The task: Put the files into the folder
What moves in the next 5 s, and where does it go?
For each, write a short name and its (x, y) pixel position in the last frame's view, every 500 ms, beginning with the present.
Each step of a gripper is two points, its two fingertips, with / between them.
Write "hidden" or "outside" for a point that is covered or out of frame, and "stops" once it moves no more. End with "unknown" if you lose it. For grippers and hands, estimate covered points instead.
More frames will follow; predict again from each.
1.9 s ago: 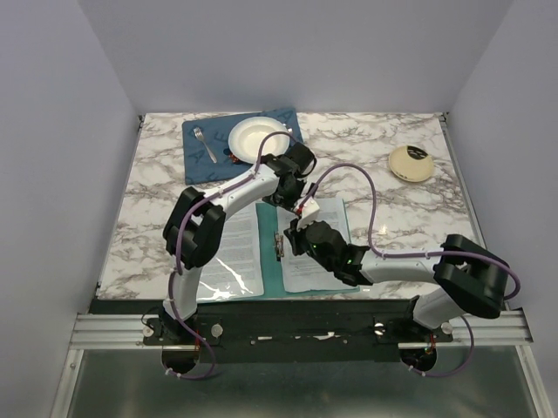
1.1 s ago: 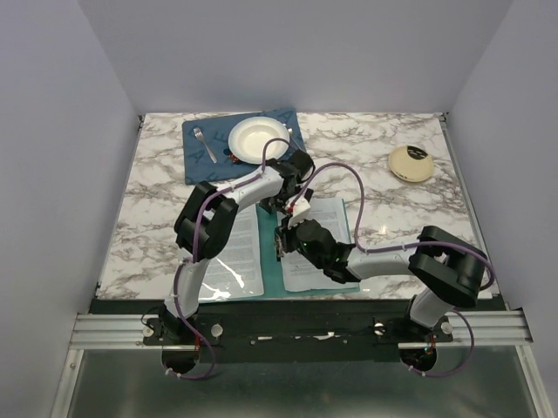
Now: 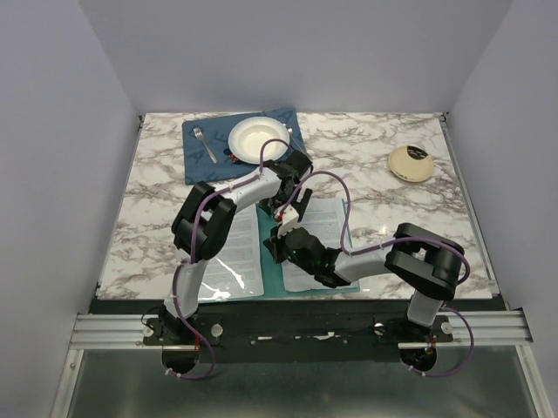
robot's right gripper: (264, 241)/(264, 241) (266, 247)/(266, 247) (267, 251)/(267, 251) (267, 255)/(267, 255) (271, 254)/(271, 254) (269, 247)/(269, 247) (273, 231)/(286, 226) (278, 231)/(286, 228) (279, 235)/(285, 233) (281, 239)/(283, 238) (281, 250)/(288, 247)

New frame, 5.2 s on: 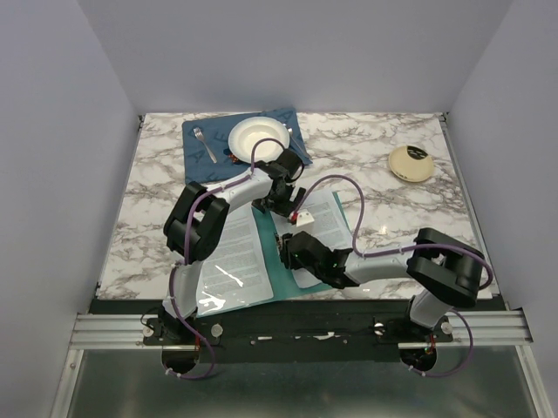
robot's right gripper: (281, 252)/(289, 249) (284, 238)/(290, 236) (333, 232)/(354, 240) (354, 247)/(376, 259) (343, 249)/(364, 258) (341, 252)/(360, 261) (341, 255)/(359, 263) (342, 257)/(360, 265) (341, 260)/(358, 268) (339, 256)/(358, 263) (303, 234)/(310, 233)

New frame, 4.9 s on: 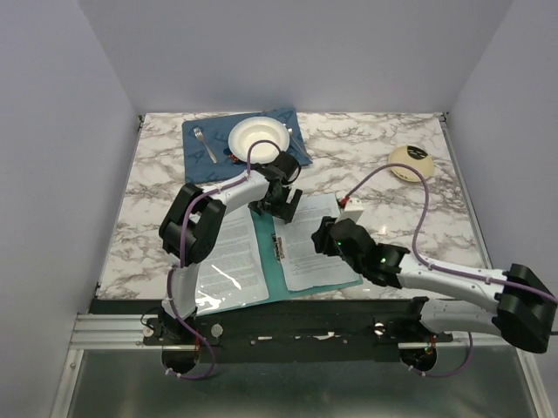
robot's right gripper: (313, 235)/(325, 234) (281, 234)/(281, 234) (267, 242)/(267, 242) (264, 247)/(264, 247) (266, 252)/(266, 252) (266, 256)/(266, 256) (269, 258)/(269, 258) (270, 259)/(270, 259) (267, 255)/(267, 255) (266, 255)/(266, 255) (263, 244)/(266, 244)

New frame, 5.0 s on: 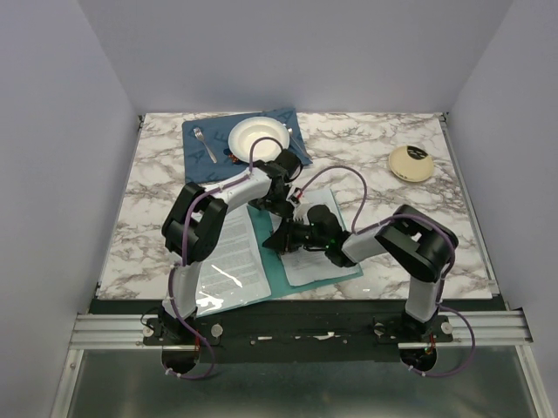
teal folder: (269, 250) (269, 250) (269, 250) (269, 250) (268, 250) (268, 250) (271, 249) (301, 241) (293, 235) (286, 231) (276, 229)
printed paper sheets: (313, 237) (313, 237) (313, 237) (313, 237) (313, 237) (311, 236) (316, 237) (347, 241) (340, 236) (332, 233) (323, 231)
robot's left gripper: (259, 209)/(283, 219) (256, 186)/(281, 193) (207, 194)/(232, 196) (197, 208)/(222, 211) (189, 217)/(215, 220) (185, 220)/(211, 224) (182, 220)/(208, 224) (188, 221)/(212, 224) (193, 221)/(214, 221) (200, 224)/(218, 223) (207, 224)/(222, 222)
robot's right gripper: (263, 244)/(266, 244) (264, 232)/(273, 229) (262, 243)/(274, 238) (267, 245)/(278, 240) (267, 246)/(277, 242) (268, 247)/(275, 245) (276, 244)/(277, 244) (307, 233)/(308, 233) (305, 229)/(306, 229) (297, 224)/(298, 224) (288, 222)/(289, 222)

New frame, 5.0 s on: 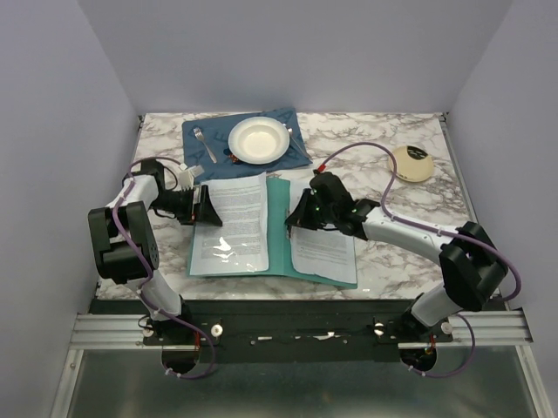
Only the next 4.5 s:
teal folder: (276, 229) (277, 233) (276, 234) (275, 235) (278, 234) (287, 234) (296, 239) stops
printed paper sheets: (323, 231) (323, 237) (314, 239) (305, 240) (300, 241) (300, 241) hidden hidden hidden hidden
robot's left gripper: (207, 224)/(222, 222) (205, 221)/(220, 219) (207, 209)/(222, 207) (232, 195)/(246, 197) (251, 194)/(264, 197) (278, 204)/(291, 211) (298, 206)/(315, 217) (234, 183)/(257, 198) (206, 200)/(232, 208) (203, 202)/(229, 210)
robot's right gripper: (288, 222)/(289, 222) (286, 232)/(287, 232) (276, 237)/(279, 237) (253, 233)/(259, 234) (273, 223)/(284, 225) (336, 226)/(350, 231) (347, 233)/(361, 238) (346, 220)/(366, 226) (318, 217)/(342, 216) (299, 221)/(323, 217)

